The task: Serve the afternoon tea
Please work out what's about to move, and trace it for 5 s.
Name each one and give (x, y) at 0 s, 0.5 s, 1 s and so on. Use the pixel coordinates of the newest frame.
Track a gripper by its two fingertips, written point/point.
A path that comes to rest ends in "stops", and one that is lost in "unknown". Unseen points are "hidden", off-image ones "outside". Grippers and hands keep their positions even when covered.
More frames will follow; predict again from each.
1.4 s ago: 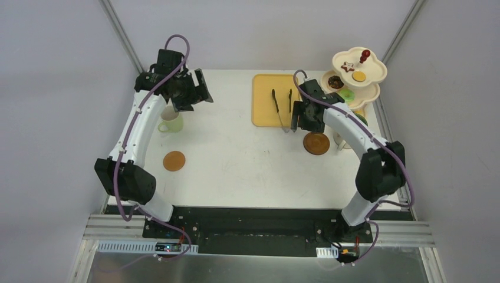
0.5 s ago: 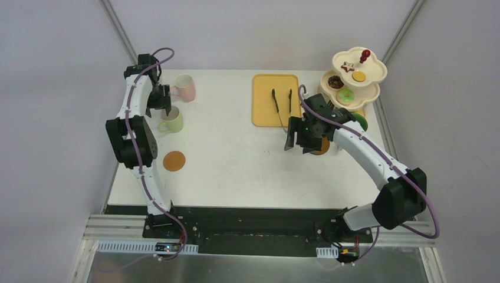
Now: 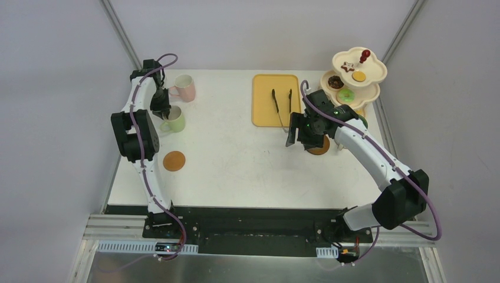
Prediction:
light green mug: (173, 120) (197, 123) (222, 127) (236, 129) hidden hidden (266, 132) (309, 132) (318, 134) stops
robot's left gripper: (165, 117)/(168, 117) (177, 123)/(178, 123) (227, 135)/(227, 135) (238, 136)/(238, 136) (241, 140)/(241, 139) (241, 139)/(241, 138) (238, 141)/(248, 121) (240, 133)/(251, 113) (246, 125)/(255, 105) stops
robot's right gripper: (286, 145)/(302, 145) (287, 143)/(307, 142) (255, 150)/(272, 144) (240, 156)/(253, 147) (244, 144)/(257, 136) (246, 141)/(248, 140) (264, 142)/(266, 141) (319, 136)/(321, 135) (320, 139)/(322, 138) (320, 142)/(322, 141) (316, 145)/(327, 144)

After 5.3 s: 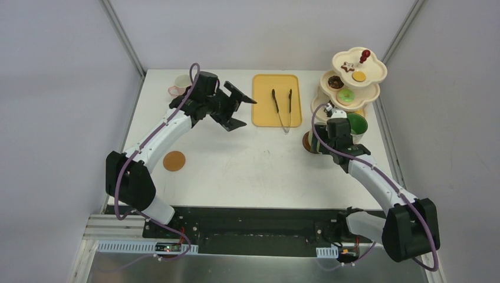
light brown round coaster: (174, 161) (174, 161) (174, 161) (174, 161) (213, 159) (241, 158) (242, 157) (242, 157) (252, 162) (270, 167) (288, 171)
robot's left gripper: (246, 122)/(256, 102) (239, 116)/(251, 99) (185, 131)/(202, 119) (174, 158)/(183, 150) (210, 159)/(218, 152) (247, 151)/(262, 147) (193, 116)/(217, 111) (169, 114)/(195, 108) (173, 114)/(199, 109) (182, 112)/(208, 109) (187, 112)/(212, 109)
robot's right gripper: (313, 143)/(332, 142) (312, 139)/(333, 138) (306, 134)/(325, 134) (302, 134)/(321, 134) (304, 133)/(323, 134) (302, 133)/(320, 134) (251, 150)/(270, 145) (229, 159)/(247, 151) (243, 161)/(255, 157) (282, 172)/(293, 173) (313, 173)/(321, 177)

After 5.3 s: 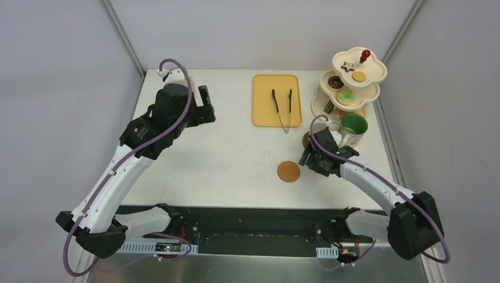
light brown round coaster: (288, 171) (288, 171) (294, 171) (322, 173) (332, 173) (338, 174) stops
pink mug: (184, 88) (184, 88) (184, 88) (184, 88) hidden hidden (184, 88) (184, 88) (184, 88) (186, 88) (196, 97)
robot's left gripper: (186, 111)/(212, 108) (186, 110)/(212, 106) (186, 108)/(212, 105) (186, 108)/(212, 105) (187, 108)/(213, 105) (193, 100)/(218, 96) (174, 81)/(195, 75) (162, 79)/(179, 75) (166, 79)/(177, 76) (177, 81)/(181, 80) (189, 87)/(189, 87)
robot's right gripper: (300, 164)/(314, 168) (293, 166)/(303, 167) (301, 169)/(308, 170) (332, 171)/(337, 175) (344, 162)/(353, 171) (323, 141)/(340, 149) (311, 146)/(329, 152) (303, 150)/(321, 154) (303, 146)/(320, 151) (304, 146)/(321, 151) (310, 139)/(331, 146)

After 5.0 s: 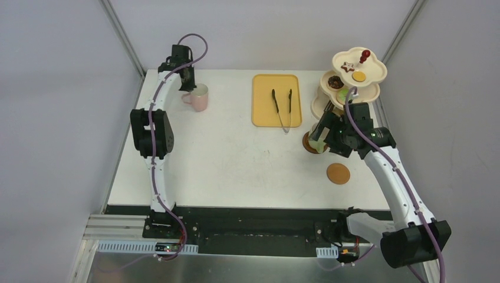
pink mug: (197, 98) (249, 122) (265, 141) (271, 141) (281, 144) (304, 154) (340, 164) stops
robot's left gripper: (192, 89)/(192, 89) (244, 116)/(244, 116) (260, 131)/(260, 131) (269, 131)/(269, 131) (277, 130)/(284, 133) (269, 122)/(285, 130) (253, 109)/(274, 118) (247, 109)/(269, 118) stops
robot's right gripper: (309, 139)/(329, 146) (287, 129)/(303, 137) (274, 133)/(289, 139) (280, 143)/(285, 145) (292, 146)/(293, 147) (312, 168)/(314, 168) (349, 173)/(350, 174) stops

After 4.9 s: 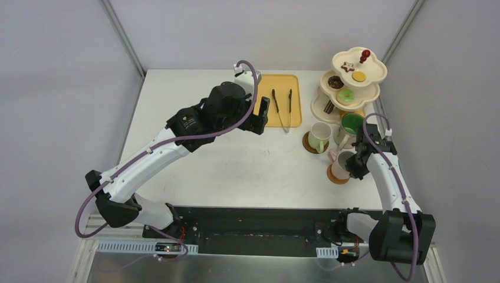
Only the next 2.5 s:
robot's left gripper: (245, 109)/(267, 118) (246, 109)/(267, 118) (248, 105)/(270, 114) (240, 90)/(264, 97) (189, 54)/(223, 53) (138, 58)/(173, 47)
robot's right gripper: (350, 173)/(351, 174) (343, 167)/(355, 180) (343, 154)/(361, 171) (350, 144)/(372, 159) (377, 68)/(403, 83) (363, 51)/(384, 65)

